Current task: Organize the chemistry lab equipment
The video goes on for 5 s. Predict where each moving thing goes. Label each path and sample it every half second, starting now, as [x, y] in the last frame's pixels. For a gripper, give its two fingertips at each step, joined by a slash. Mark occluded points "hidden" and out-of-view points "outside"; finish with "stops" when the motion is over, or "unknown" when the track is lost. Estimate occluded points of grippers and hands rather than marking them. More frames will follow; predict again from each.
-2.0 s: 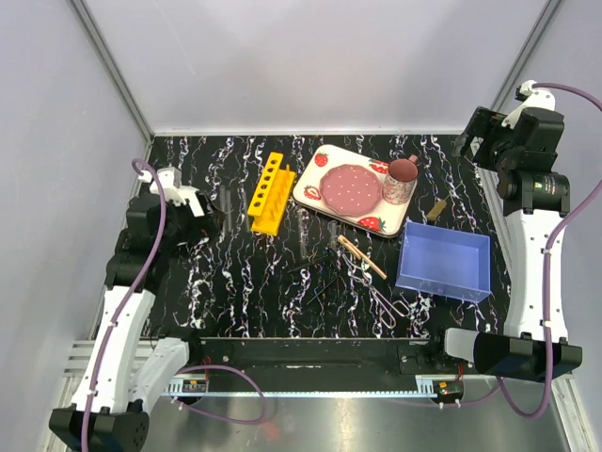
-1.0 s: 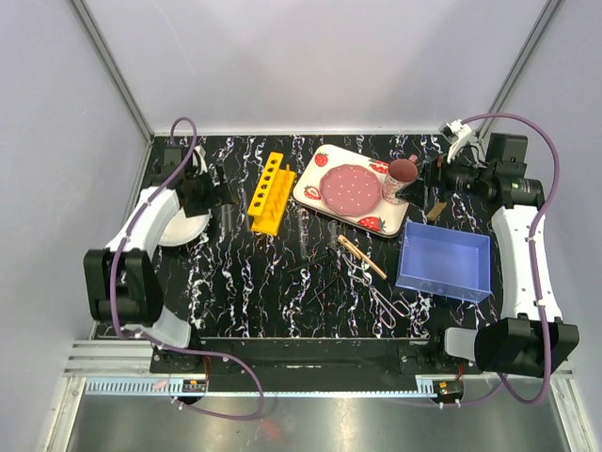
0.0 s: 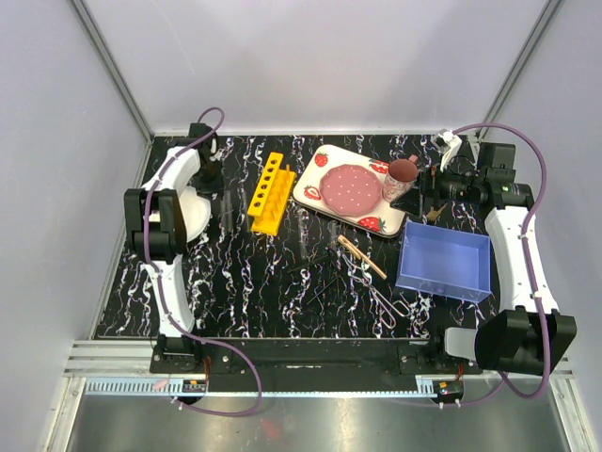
clear glass test tube: [223, 206] [223, 206] [223, 206] [223, 206] [222, 207] [221, 206] [240, 197] [280, 182] [289, 177] [296, 182] [301, 198]
clear glass test tube: [229, 211] [229, 211] [229, 211] [230, 211] [236, 210] [241, 209] stops
robot's left gripper: [214, 200]/[222, 199] [218, 200]/[224, 199] [217, 204]/[223, 204] [219, 212]/[225, 212] [220, 212]/[225, 212] [220, 200]/[224, 199] [232, 188]/[236, 187] [288, 182]/[290, 180] [300, 180]/[301, 179] [295, 190]/[307, 182] [283, 191]/[292, 184]
robot's right gripper: [391, 203]/[408, 191] [391, 203]/[408, 191] [391, 203]/[408, 191] [391, 203]/[408, 191] [391, 204]/[408, 191] [391, 204]/[407, 192] [352, 213]/[360, 194] [305, 215]/[313, 205] [301, 211]/[306, 208] [303, 217]/[303, 216] [312, 234]/[312, 232]

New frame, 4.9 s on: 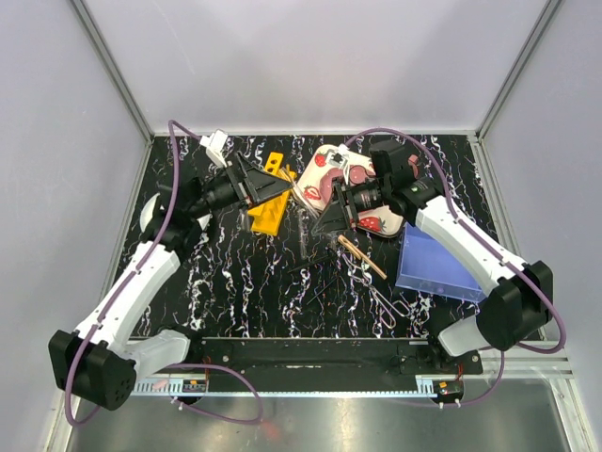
clear glass test tube: [301, 196] [302, 214] [301, 217] [301, 218] [279, 180] [267, 166] [258, 154] [263, 153] stops
robot's left gripper: [282, 191]/[291, 183] [286, 192]/[294, 187] [287, 198]/[293, 196] [289, 197]/[291, 196] [265, 157]/[269, 157] [249, 138]/[254, 138] [251, 131]/[256, 131] [255, 129]/[259, 129] [258, 130]/[263, 130] [259, 133]/[263, 133] [261, 142]/[266, 142]
robot's right gripper: [312, 231]/[312, 229] [311, 242]/[311, 240] [310, 244]/[310, 242] [309, 246]/[310, 240] [337, 222]/[346, 199] [362, 239]/[376, 218] [362, 232]/[376, 212] stops

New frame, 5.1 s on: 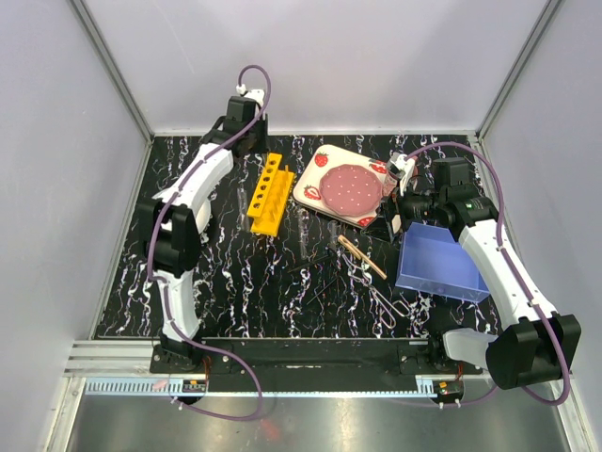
clear glass test tube: [242, 209] [240, 209] [240, 209] [240, 209] [240, 209] [240, 209] [240, 209] [239, 209] [238, 209] [232, 209] [224, 206]
robot's left gripper: [262, 144]/[267, 144] [267, 151]/[272, 151] [268, 152]/[273, 152] [262, 160]/[276, 162] [235, 137]/[267, 137] [208, 188]/[232, 180] [224, 211]/[237, 205] [228, 214]/[242, 211] [230, 215]/[241, 213] [230, 217]/[235, 217] [225, 216]/[228, 216]

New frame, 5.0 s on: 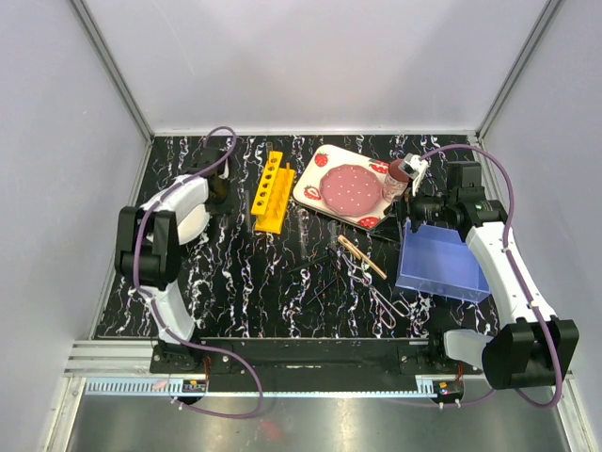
clear glass test tube: [224, 206] [234, 189] [253, 188] [273, 187] [276, 188] [290, 201] [303, 217] [306, 226] [305, 227] [303, 229] [297, 230]
robot's left gripper: [225, 215]/[228, 214] [237, 202]/[240, 201] [268, 195]/[269, 194] [283, 199]/[284, 198] [287, 199]/[288, 198] [270, 199]/[284, 189] [276, 203]/[287, 196] [282, 213]/[293, 209] [284, 212]/[291, 208] stops
robot's right gripper: [371, 230]/[384, 212] [341, 231]/[346, 211] [294, 226]/[300, 214] [284, 218]/[292, 211] [286, 216]/[287, 216] [305, 231]/[306, 229] [318, 242]/[318, 240] [317, 245]/[318, 243] [316, 246]/[316, 244] [314, 248]/[315, 246] [313, 254]/[317, 239]

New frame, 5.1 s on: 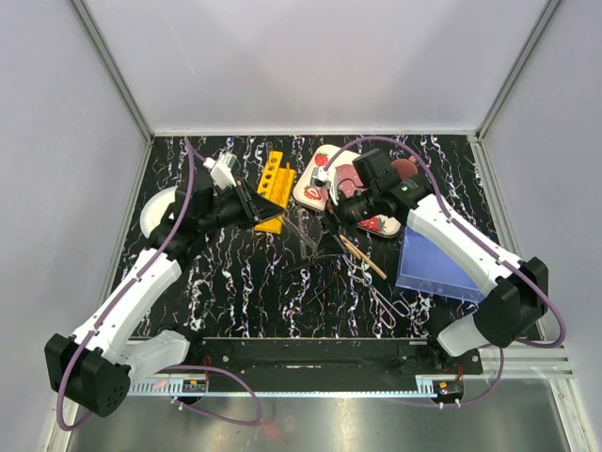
clear glass test tube: [295, 230] [263, 183] [255, 161] [256, 157] [259, 157] [262, 158] [265, 163] [267, 167] stops
robot's left gripper: [281, 210]/[283, 209] [246, 159]/[250, 158] [243, 141]/[246, 141] [248, 140]/[252, 139] [252, 142]/[256, 141] [256, 145]/[259, 145] [264, 159]/[268, 159] [265, 160]/[268, 160] [266, 161]/[269, 161] [258, 163]/[273, 163] [227, 157]/[259, 153]
robot's right gripper: [315, 252]/[320, 230] [360, 236]/[374, 213] [371, 236]/[387, 219] stops

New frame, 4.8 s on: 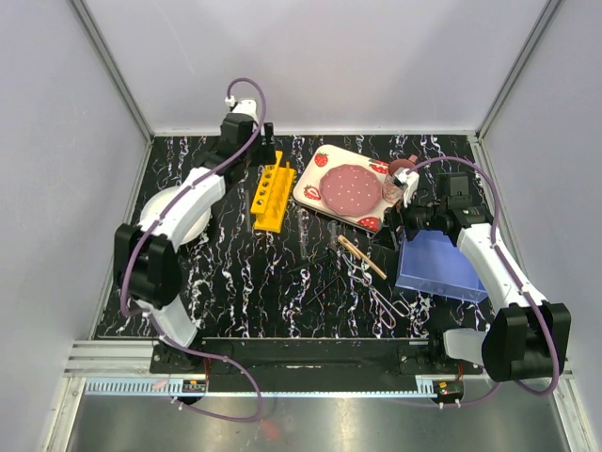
clear glass test tube: [248, 211] [248, 211] [248, 211] [248, 211] [248, 211] [243, 211] [238, 212] [234, 213] [230, 213] [233, 199] [255, 196]
robot's left gripper: [245, 152]/[271, 151] [203, 187]/[230, 176] [223, 211]/[242, 202] [230, 214]/[248, 207] [231, 215]/[249, 210] [229, 215]/[247, 211] [229, 215]/[243, 212] [233, 214]/[236, 214] [228, 212]/[231, 212] [234, 201]/[236, 201] [274, 205]/[275, 204]
robot's right gripper: [371, 239]/[386, 222] [374, 241]/[388, 224] [380, 238]/[394, 222] [380, 238]/[394, 223] [380, 238]/[394, 223] [380, 238]/[394, 223] [380, 239]/[394, 223] [380, 238]/[394, 223] [379, 239]/[393, 223] [365, 234]/[374, 217] [303, 238]/[308, 224]

